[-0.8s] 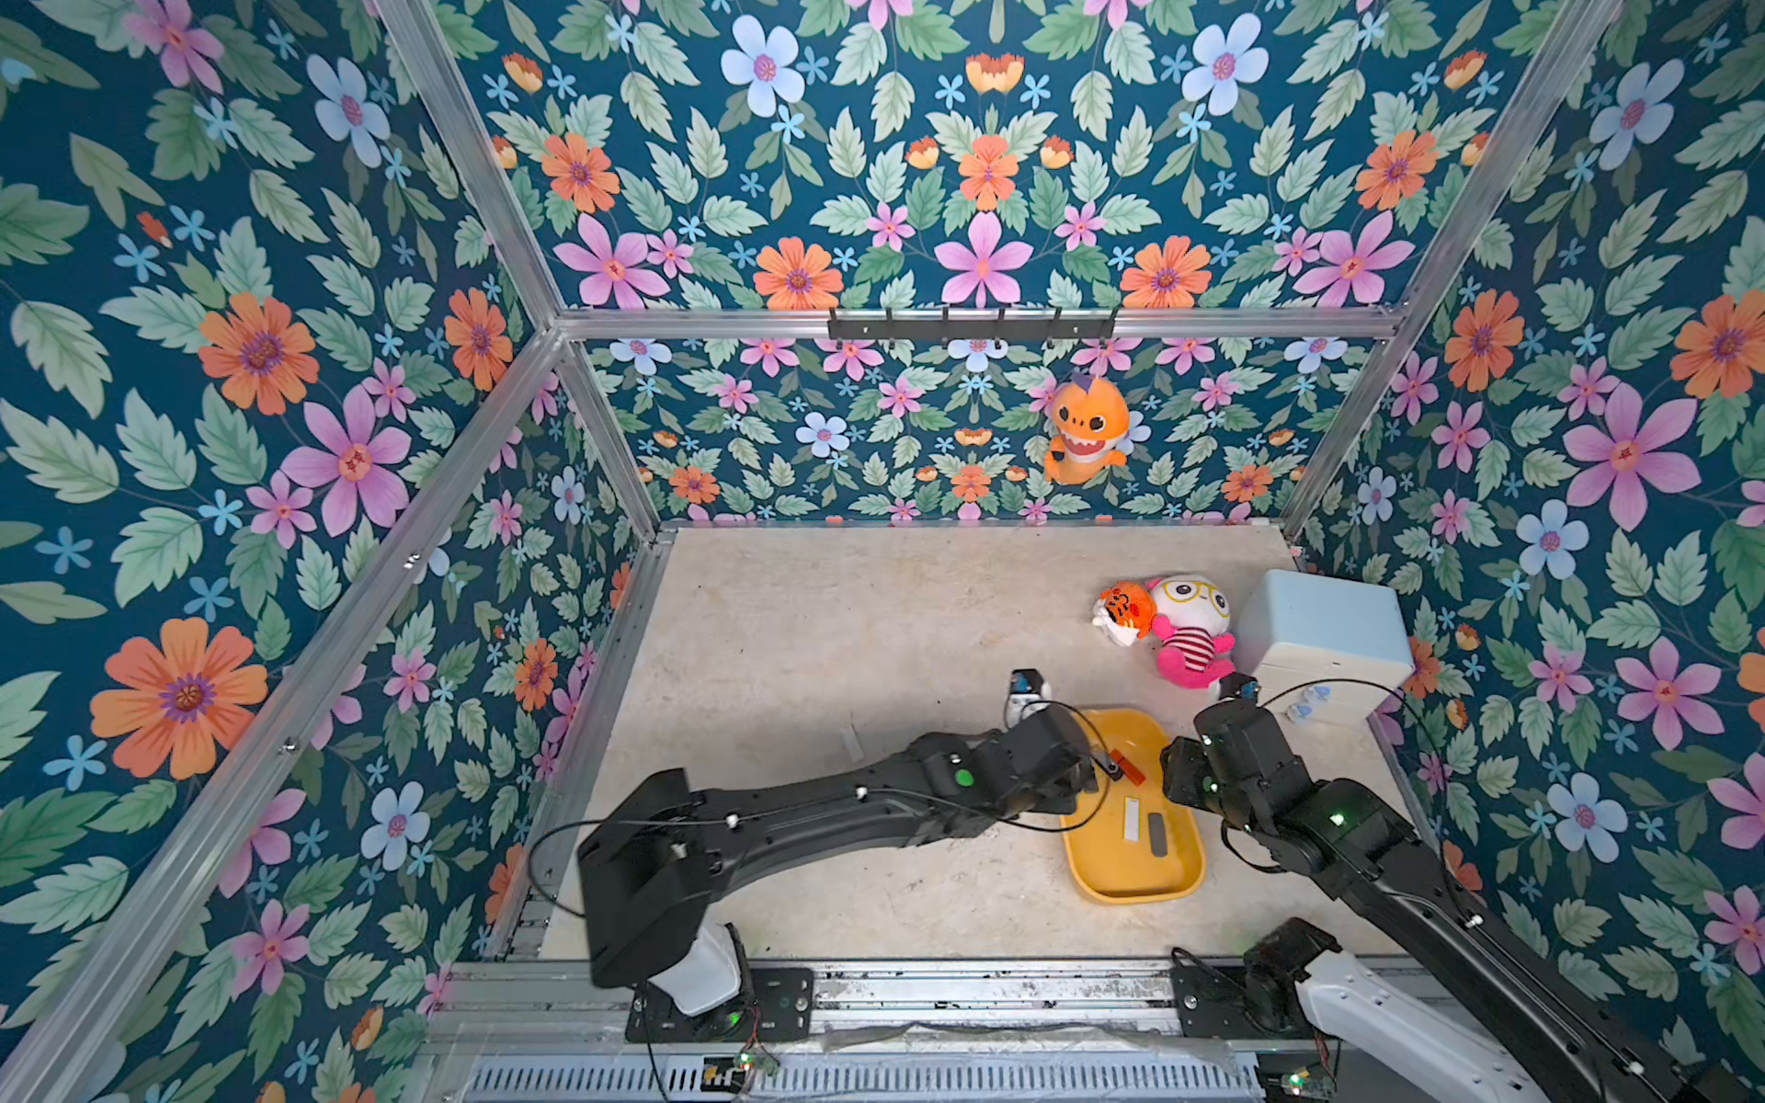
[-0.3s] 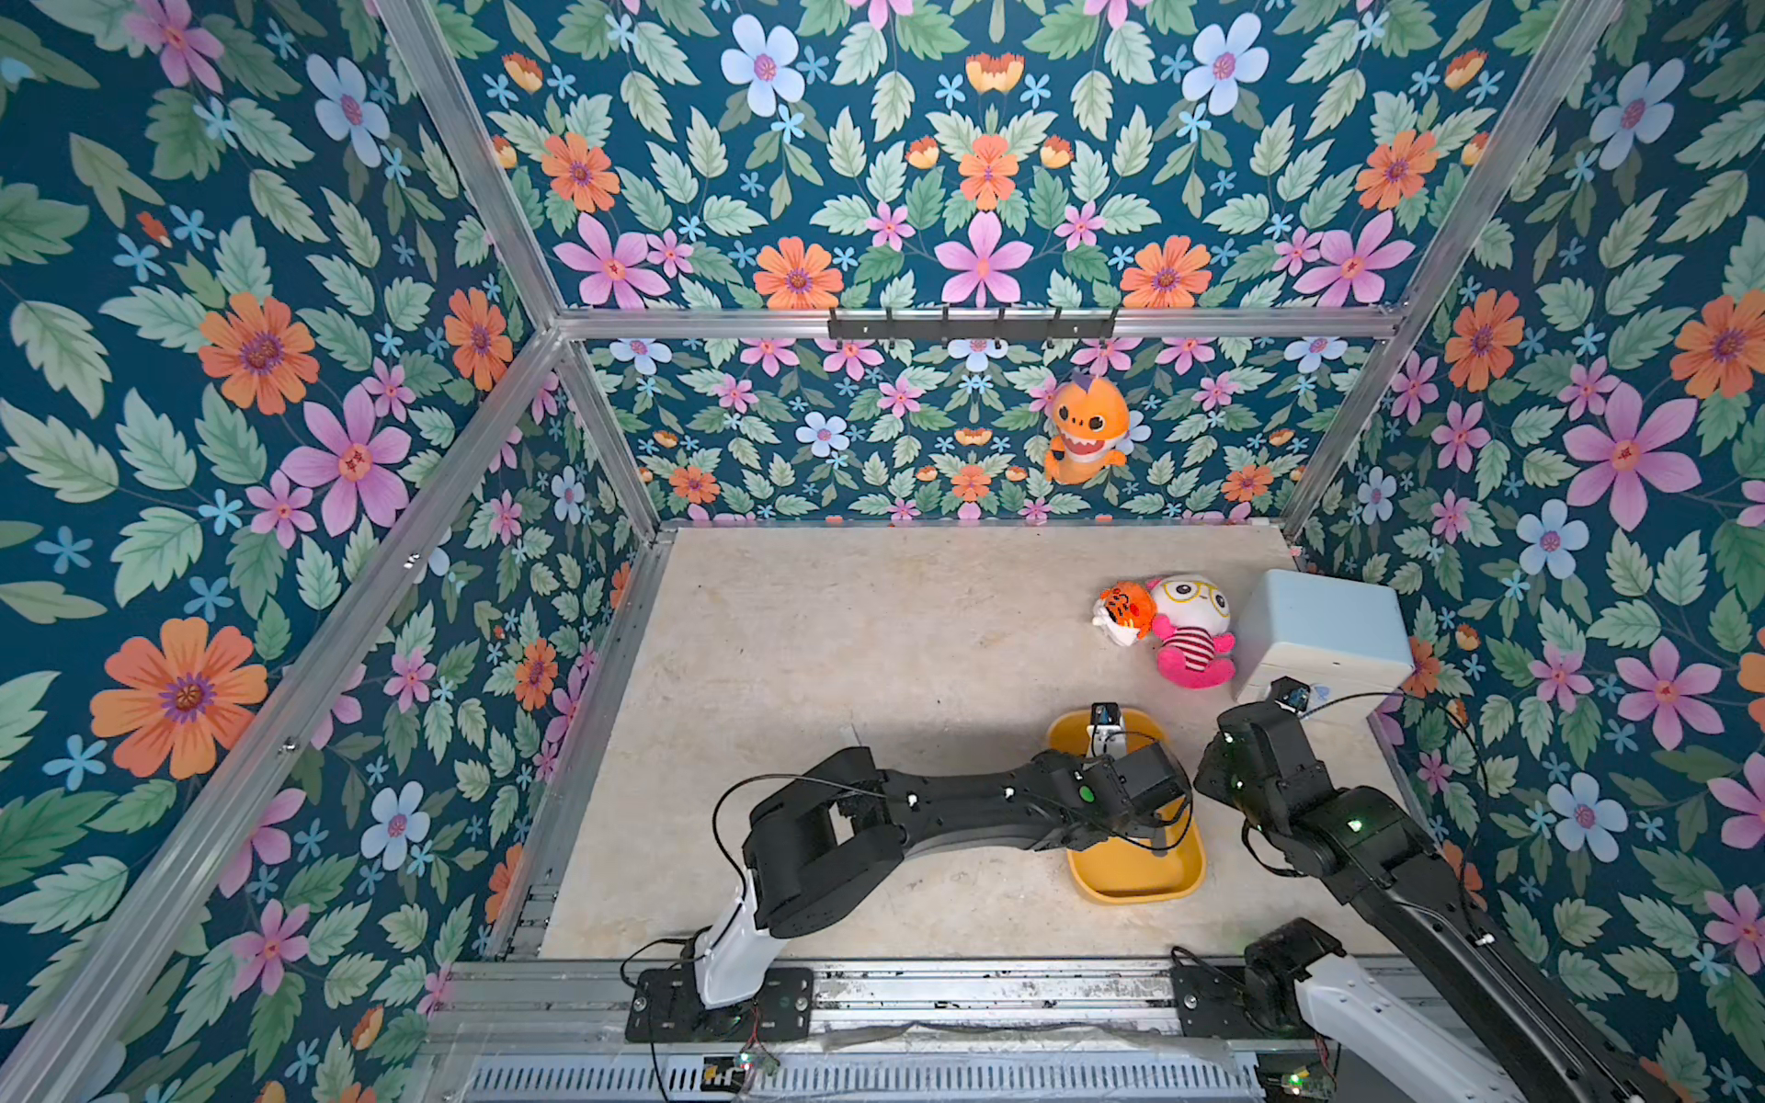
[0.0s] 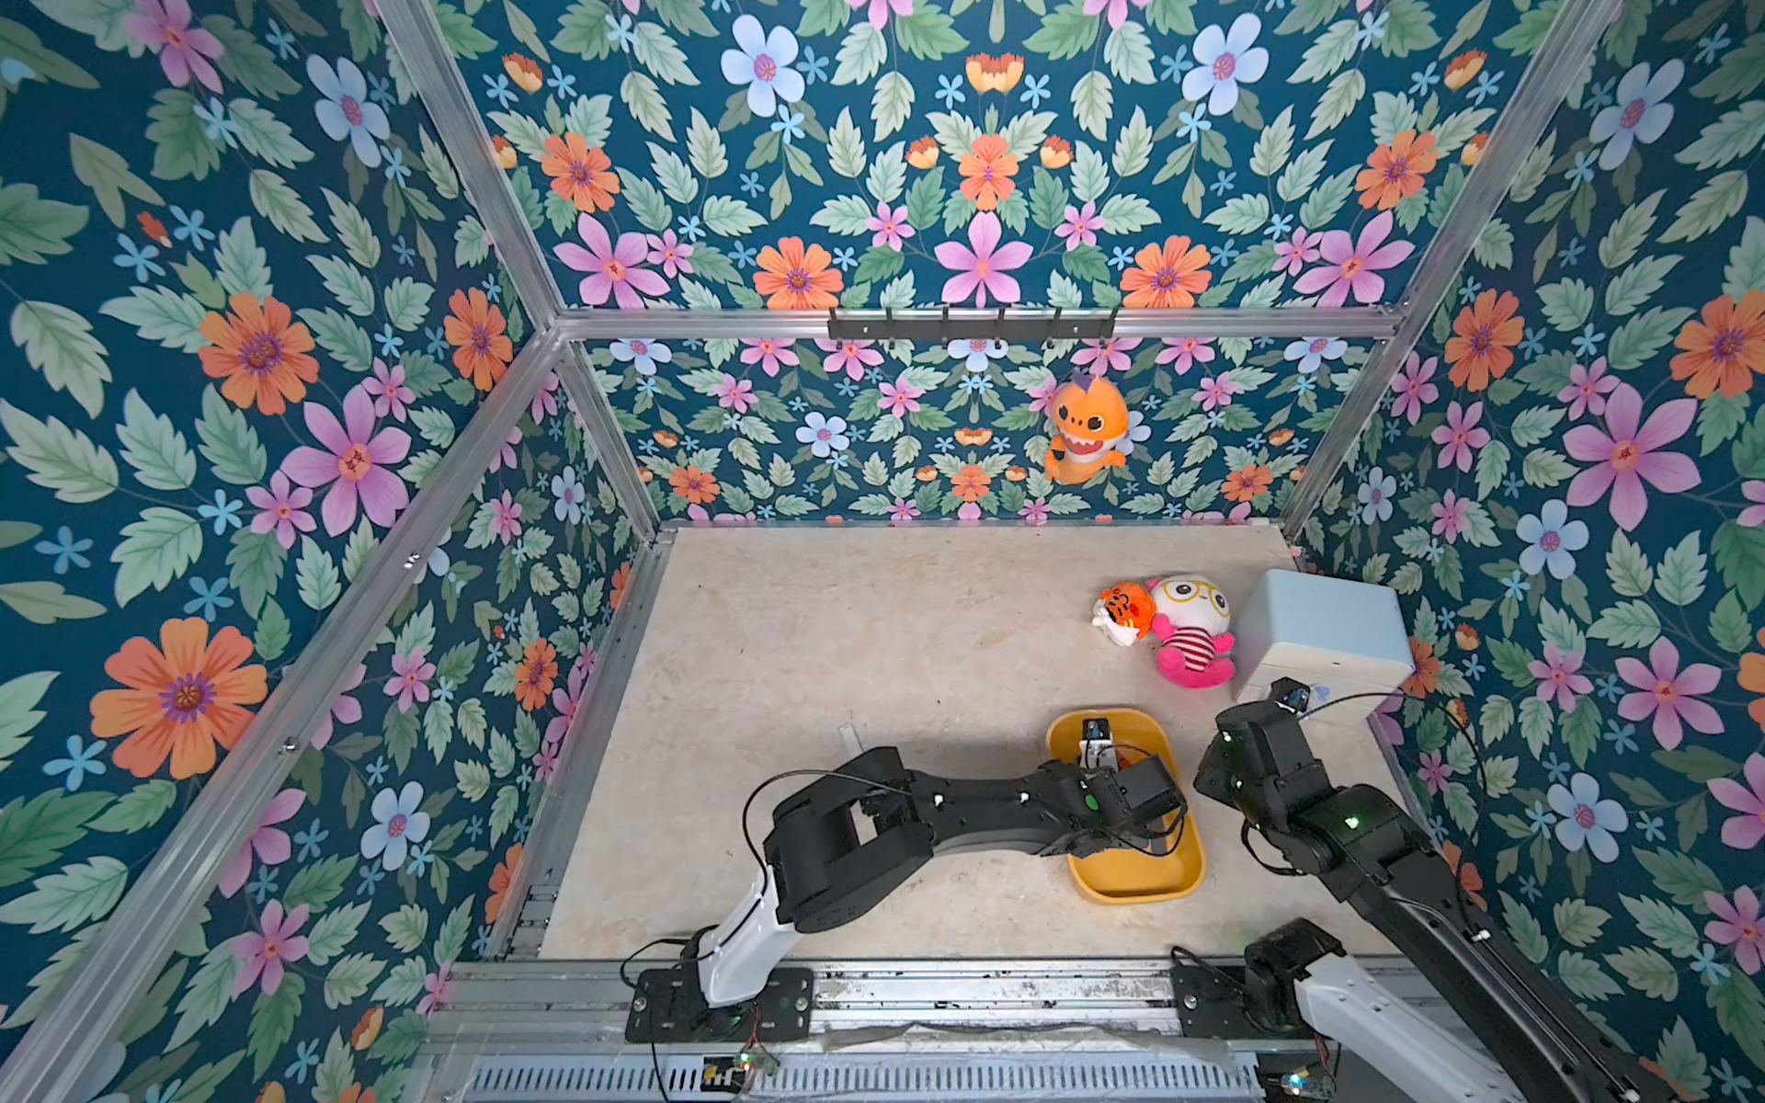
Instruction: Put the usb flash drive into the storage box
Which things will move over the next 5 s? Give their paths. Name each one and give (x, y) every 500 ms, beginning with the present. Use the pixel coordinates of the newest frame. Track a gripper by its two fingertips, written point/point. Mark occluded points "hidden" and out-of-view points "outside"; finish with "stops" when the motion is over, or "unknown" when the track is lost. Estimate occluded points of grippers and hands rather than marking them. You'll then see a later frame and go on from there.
robot's left gripper: (1107, 814)/(1119, 814) (1104, 801)/(1134, 800) (900, 734)/(930, 725) (743, 759)/(781, 742) (734, 764)/(772, 748) (737, 764)/(775, 749) (739, 765)/(778, 750) (750, 764)/(789, 750) (757, 763)/(795, 751) stops
robot's right gripper: (1207, 751)/(1238, 765) (1206, 749)/(1237, 763) (1122, 726)/(1153, 734) (902, 731)/(934, 728) (836, 739)/(867, 732) (844, 750)/(866, 742) (853, 743)/(865, 738) (944, 679)/(958, 677) (1103, 786)/(1117, 786) (1098, 828)/(1112, 829) (1085, 828)/(1102, 829)

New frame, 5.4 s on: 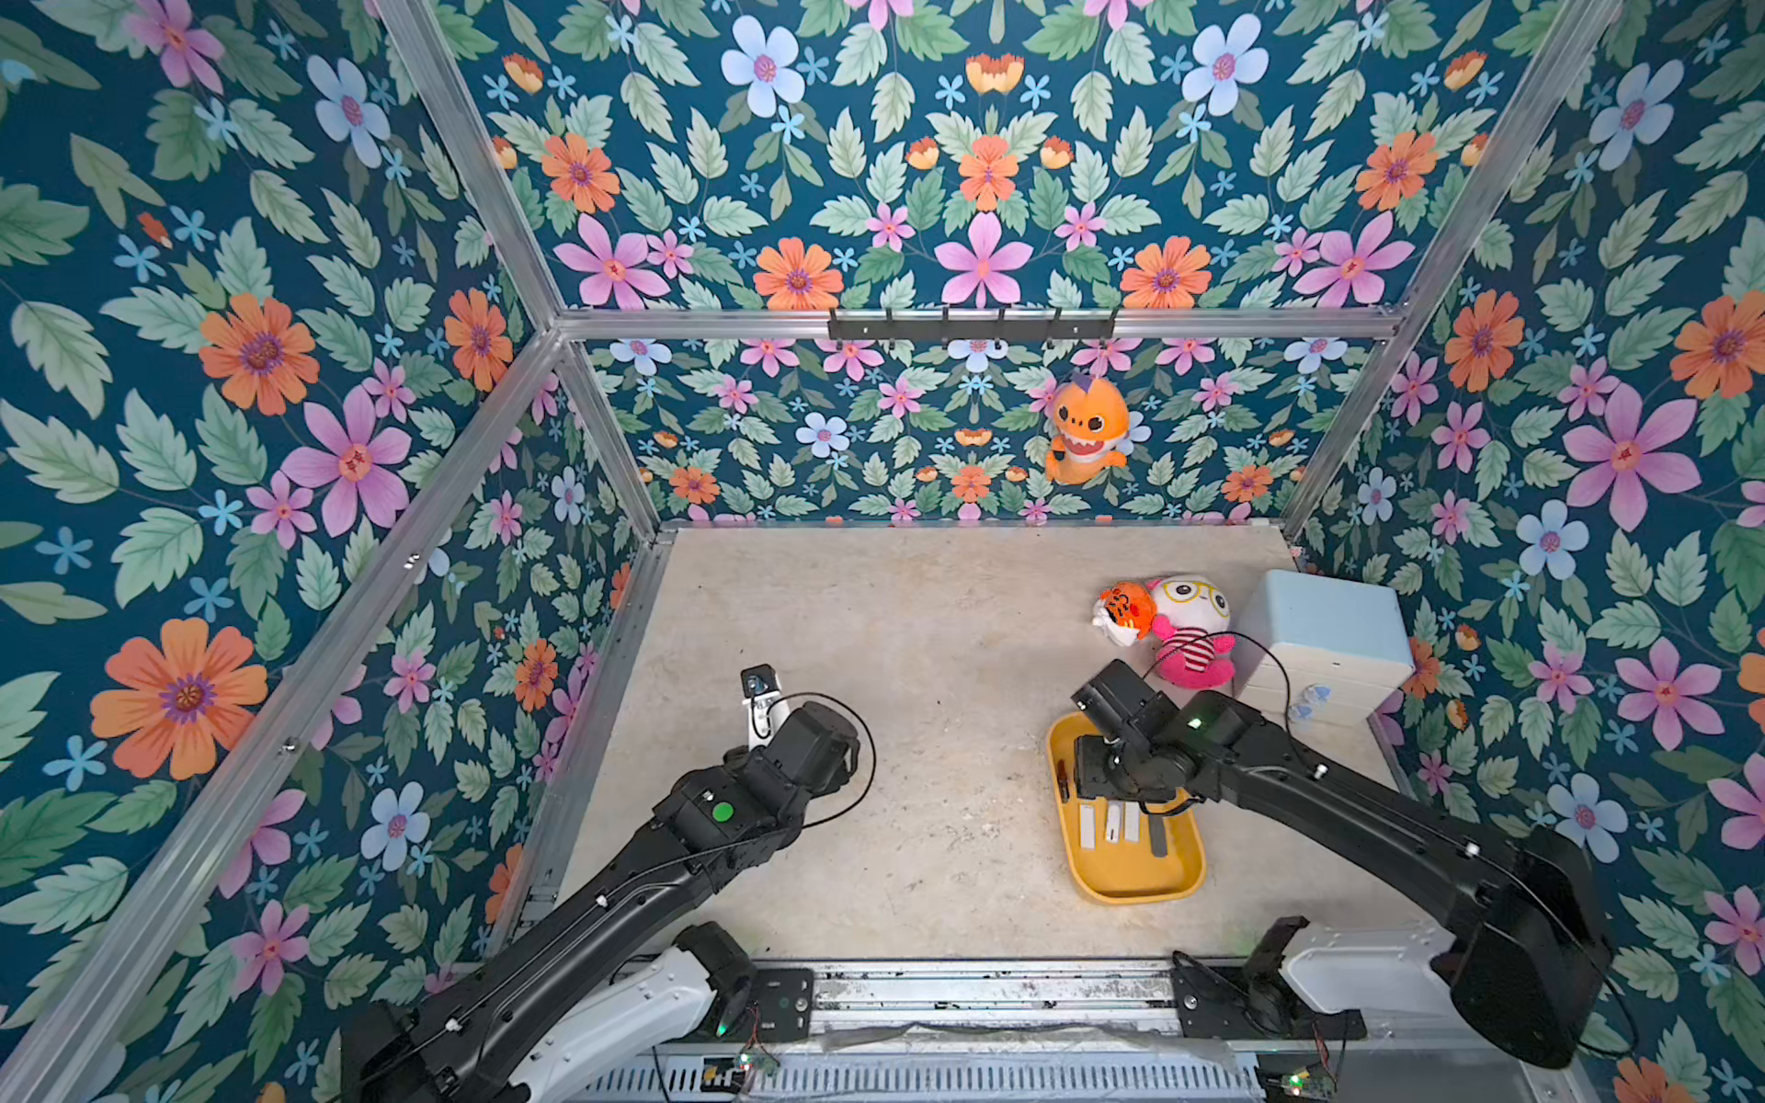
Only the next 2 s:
robot's left gripper: (768, 752)/(825, 735) (712, 721)/(778, 704) (693, 709)/(760, 696) (684, 667)/(751, 655) (692, 670)/(758, 660)
robot's right gripper: (1076, 778)/(1119, 780) (1193, 721)/(1257, 735) (1230, 716)/(1298, 745) (1225, 670)/(1292, 696) (1219, 668)/(1286, 691)

